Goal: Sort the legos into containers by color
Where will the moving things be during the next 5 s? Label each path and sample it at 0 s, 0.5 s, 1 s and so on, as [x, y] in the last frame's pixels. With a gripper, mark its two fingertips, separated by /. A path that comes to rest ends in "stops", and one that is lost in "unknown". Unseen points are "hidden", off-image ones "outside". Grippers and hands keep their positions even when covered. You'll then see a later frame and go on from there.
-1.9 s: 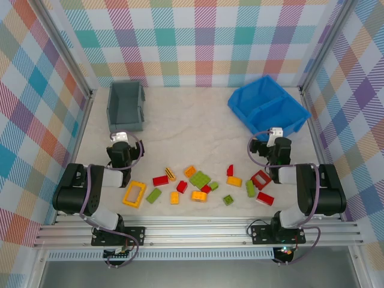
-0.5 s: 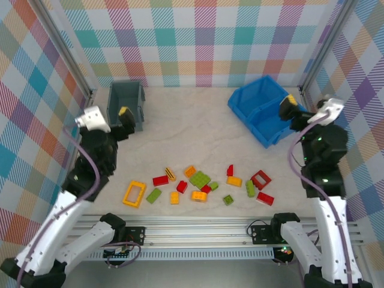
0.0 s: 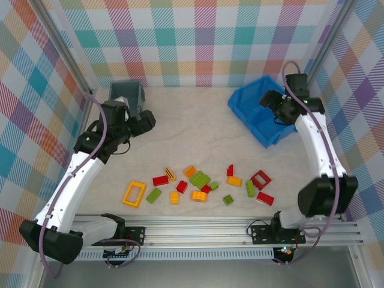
gray bin: [126, 106] [126, 106] [129, 108] [133, 109] [136, 110] [170, 122] [175, 125] stops
blue two-compartment bin: [268, 110] [268, 110] [257, 111] [246, 112] [236, 113] [233, 119] [229, 120] [226, 119] stops
robot's left gripper: [128, 127]/[150, 118] [167, 119]/[185, 114] [145, 109]/[163, 102] [131, 108]/[143, 101] [151, 105]/[152, 105] [192, 119]/[193, 119] [185, 119]/[195, 117] [177, 107]/[190, 103] [163, 121]/[176, 118] [139, 175]/[149, 173] [135, 195]/[145, 193]
robot's right gripper: [265, 102]/[281, 114] [257, 98]/[269, 109] [258, 107]/[262, 110] [239, 110]/[243, 112] [234, 116]/[239, 116] [233, 125]/[237, 125] [227, 122]/[231, 123] [222, 122]/[226, 122] [219, 112]/[231, 114] [197, 165]/[208, 161] [183, 200]/[193, 194]

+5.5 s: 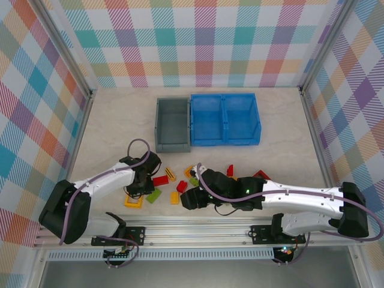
yellow lego window frame: [134, 196] [138, 186] [155, 144] [172, 122] stops
red lego window frame: [260, 180] [260, 180] hidden [260, 180] [260, 180] [260, 180] [260, 180] [260, 180] [260, 179] [258, 172] [249, 135]
robot's left gripper: [139, 193]/[145, 192] [140, 187]/[142, 187] [167, 132]/[169, 132] [177, 118]/[179, 118] [176, 118]/[178, 118] [173, 117]/[177, 117] [176, 109]/[186, 109] [220, 147]/[232, 151] [219, 160]/[232, 164] [214, 158]/[228, 161] [209, 129]/[224, 130]
robot's right gripper: [182, 199]/[192, 194] [182, 197]/[192, 192] [193, 153]/[206, 150] [197, 133]/[210, 133] [197, 136]/[209, 135] [190, 142]/[202, 140] [233, 146]/[245, 151] [251, 167]/[260, 174] [251, 170]/[257, 176] [254, 171]/[256, 172] [239, 114]/[241, 115]

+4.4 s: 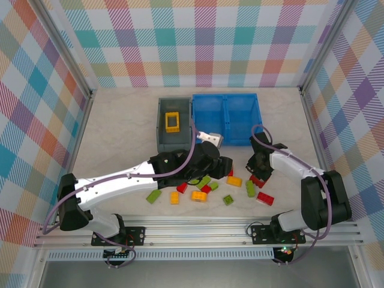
red lego window frame: [260, 179] [251, 142] [244, 114] [242, 118] stops
green lego brick: [154, 196] [154, 196] [154, 196] [154, 196] [154, 196] [154, 196] [154, 196] [155, 196] [155, 196] [171, 175] [191, 150]
robot's left gripper: [216, 159]/[229, 162] [212, 136]/[226, 137] [208, 128]/[223, 128] [207, 134]/[221, 135] [176, 155]/[191, 154] [143, 192]/[164, 190] [145, 194]/[165, 193] [151, 197]/[162, 196] [152, 197]/[159, 196] [168, 166]/[175, 165] [209, 126]/[216, 126]
robot's right gripper: [253, 172]/[255, 174] [244, 123]/[246, 124] [237, 114]/[239, 114] [234, 117]/[240, 116] [233, 102]/[243, 102] [194, 176]/[206, 172] [194, 187]/[206, 185] [195, 186]/[208, 184] [194, 186]/[207, 184] [201, 165]/[215, 163] [233, 129]/[245, 135]

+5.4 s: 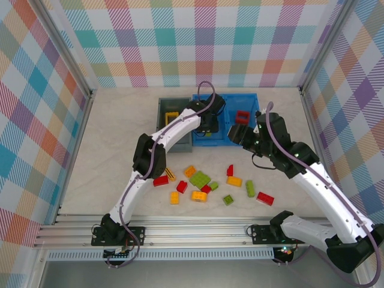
red lego brick: [265, 199] [265, 199] [265, 199] [265, 199] [267, 193] [265, 167] [246, 132] [241, 134] stops
robot's left gripper: [204, 129]/[213, 129] [206, 127]/[219, 126] [233, 166]/[248, 173] [234, 178]/[248, 188] [232, 175]/[246, 185] [221, 162]/[238, 169] [200, 142]/[218, 144] [185, 149]/[204, 150] [160, 170]/[173, 166] [163, 172]/[174, 168] [164, 172]/[175, 168]
robot's right gripper: [231, 131]/[244, 137] [245, 157]/[258, 166] [259, 181]/[266, 200] [262, 184]/[262, 202] [264, 190]/[264, 201] [264, 156]/[267, 162] [242, 129]/[247, 132] [237, 128]/[248, 133] [222, 123]/[235, 125] [203, 176]/[214, 171] [201, 178]/[213, 174]

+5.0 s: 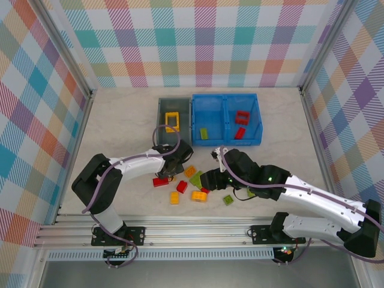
yellow lego with black stripes: [170, 174] [170, 175] [171, 175] [174, 168] [178, 154] [181, 144] [184, 133] [186, 127] stops
green lego brick: [250, 188] [250, 188] [250, 188] [250, 188] [250, 188] [250, 188] [250, 188] [250, 187] [250, 183] [250, 180] [242, 167]
robot's left gripper: [164, 172]/[175, 168] [162, 169]/[173, 165] [163, 173]/[174, 170] [168, 173]/[172, 172] [172, 135]/[176, 135] [176, 114]/[180, 113] [176, 118]/[185, 116] [182, 122]/[195, 120] [206, 190]/[221, 196] [206, 189]/[222, 195] [174, 158]/[193, 160]
robot's right gripper: [201, 178]/[213, 174] [201, 179]/[213, 174] [200, 179]/[213, 174] [199, 180]/[211, 175] [196, 163]/[209, 159] [174, 139]/[189, 135] [175, 138]/[191, 135] [237, 168]/[254, 173] [243, 190]/[256, 194] [249, 188]/[253, 189] [217, 142]/[221, 142]

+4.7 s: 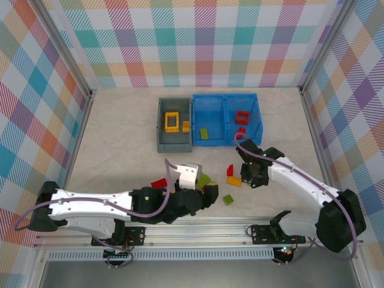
green lego brick: [250, 178] [236, 160] [223, 141] hidden [218, 135] stops
yellow lego brick: hidden hidden [175, 197] [175, 197] hidden hidden hidden hidden [174, 134] hidden hidden
robot's left gripper: [197, 180]/[215, 185] [168, 157]/[188, 158] [175, 161]/[196, 163] [168, 166]/[186, 165] [164, 198]/[181, 197] [169, 200]/[178, 200] [166, 170]/[173, 169] [169, 134]/[175, 132] [168, 138]/[178, 135] [167, 127]/[181, 122] [181, 167]/[197, 168]
robot's right gripper: [248, 179]/[252, 180] [205, 129]/[209, 130] [210, 134]/[218, 135] [203, 121]/[214, 121] [202, 195]/[213, 189] [207, 204]/[217, 198] [199, 182]/[211, 177] [186, 159]/[200, 154] [187, 158]/[202, 154] [211, 156]/[227, 157] [222, 173]/[236, 173]

